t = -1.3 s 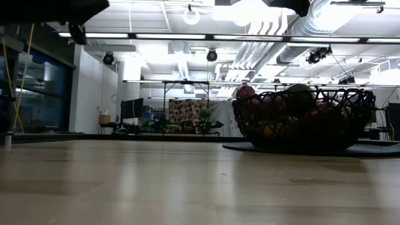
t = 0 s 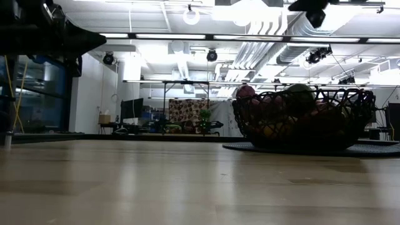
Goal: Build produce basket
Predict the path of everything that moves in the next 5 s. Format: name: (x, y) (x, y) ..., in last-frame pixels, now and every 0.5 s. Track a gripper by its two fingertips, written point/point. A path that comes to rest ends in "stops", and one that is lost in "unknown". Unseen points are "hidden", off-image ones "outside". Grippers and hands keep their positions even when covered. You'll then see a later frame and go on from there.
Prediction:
robot's left gripper: (107, 41)/(107, 40) (107, 41)/(107, 41) (107, 41)/(107, 41) (107, 41)/(107, 41) (107, 42)/(107, 41) (107, 42)/(107, 42) (106, 40)/(105, 40) (95, 43)/(95, 43) stops
robot's right gripper: outside/(287, 8) (320, 1)/(320, 2) (322, 19)/(322, 19) (308, 53)/(308, 53) (306, 65)/(306, 65) (308, 59)/(308, 59) (308, 62)/(308, 62) stops

